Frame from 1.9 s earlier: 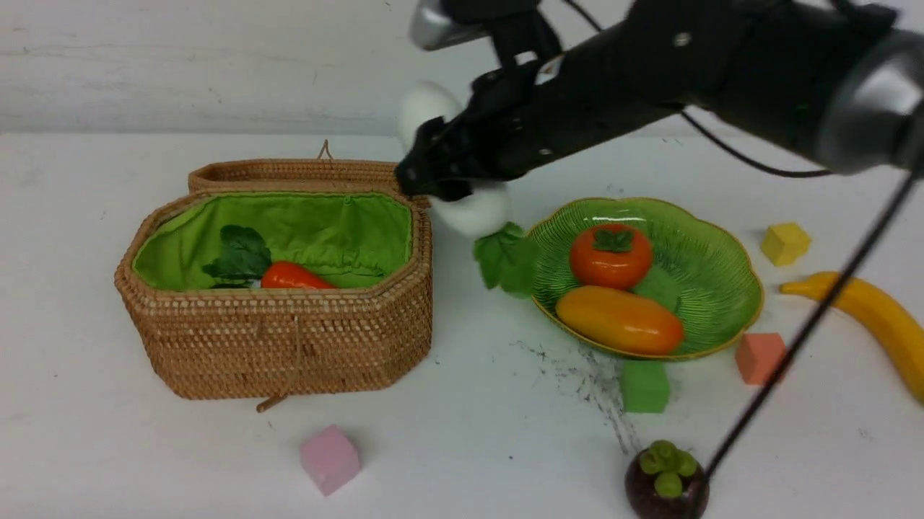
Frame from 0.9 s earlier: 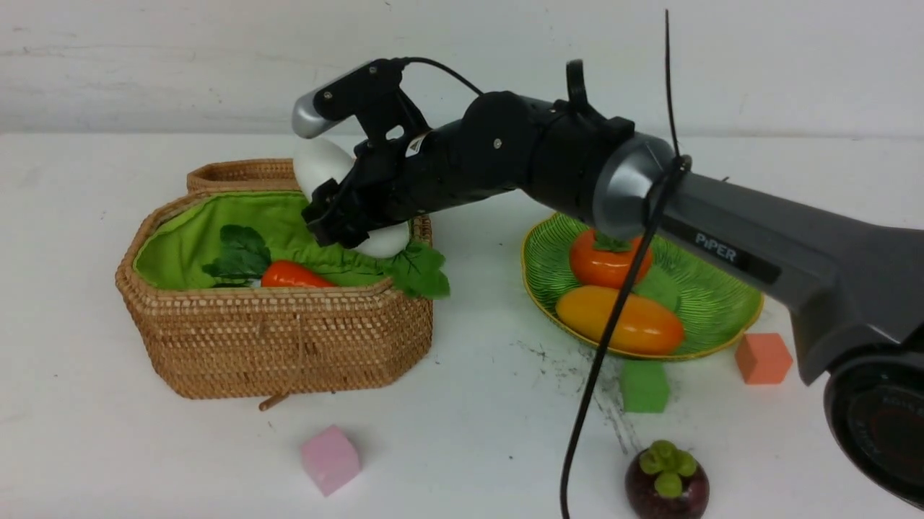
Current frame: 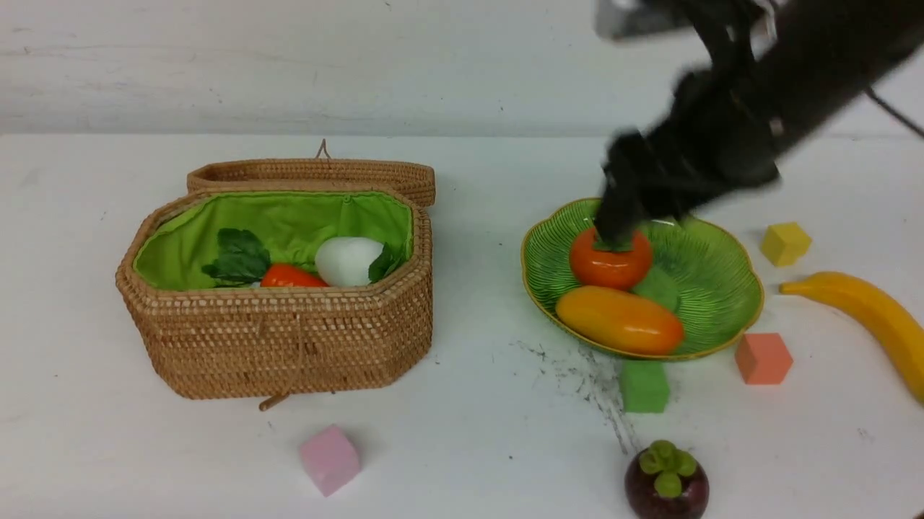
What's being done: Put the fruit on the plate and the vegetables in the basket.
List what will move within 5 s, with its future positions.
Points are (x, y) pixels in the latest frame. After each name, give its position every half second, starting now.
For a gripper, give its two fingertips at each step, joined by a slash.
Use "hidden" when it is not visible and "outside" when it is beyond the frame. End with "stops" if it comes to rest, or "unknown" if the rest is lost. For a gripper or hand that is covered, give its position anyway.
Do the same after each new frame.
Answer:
dark purple mangosteen: (667, 483) (667, 483) (667, 483) (668, 484) (671, 490) (698, 368) (731, 213) (684, 213) (676, 236) (697, 290) (689, 274)
robot's right gripper: (601, 240)/(664, 222) (673, 469)/(748, 450) (667, 502)/(742, 481) (633, 476)/(703, 454) (622, 518)/(687, 501) (624, 390)/(685, 368) (680, 222)/(743, 221) (646, 221)/(700, 223) (637, 243)/(694, 247) (684, 236)/(743, 241) (901, 288)/outside

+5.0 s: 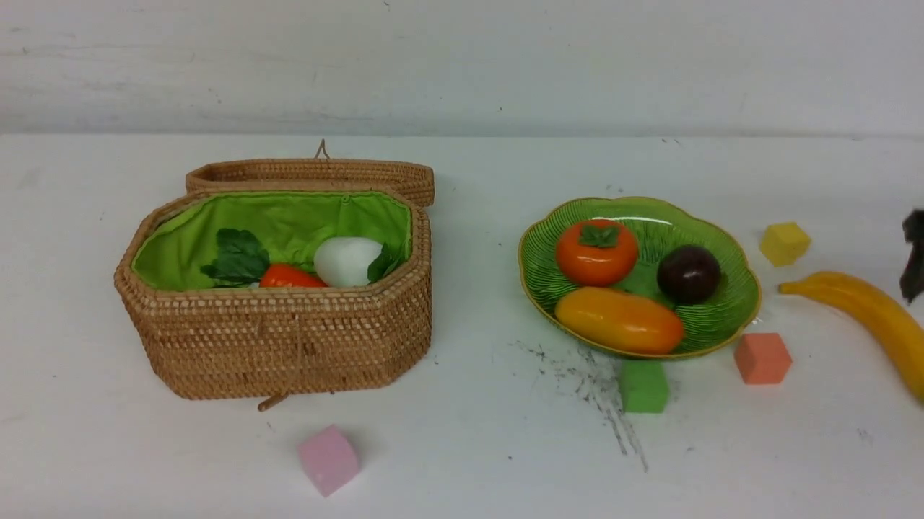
yellow banana: (878, 317) (796, 278) (715, 239) (648, 215) (644, 252) (663, 274) stops
robot's right gripper: (901, 288)/outside (863, 344)/(918, 343) (811, 232)/(843, 244) (634, 237)/(661, 247) (625, 227)/(682, 245) (807, 145)/(835, 143) outside outside outside outside outside

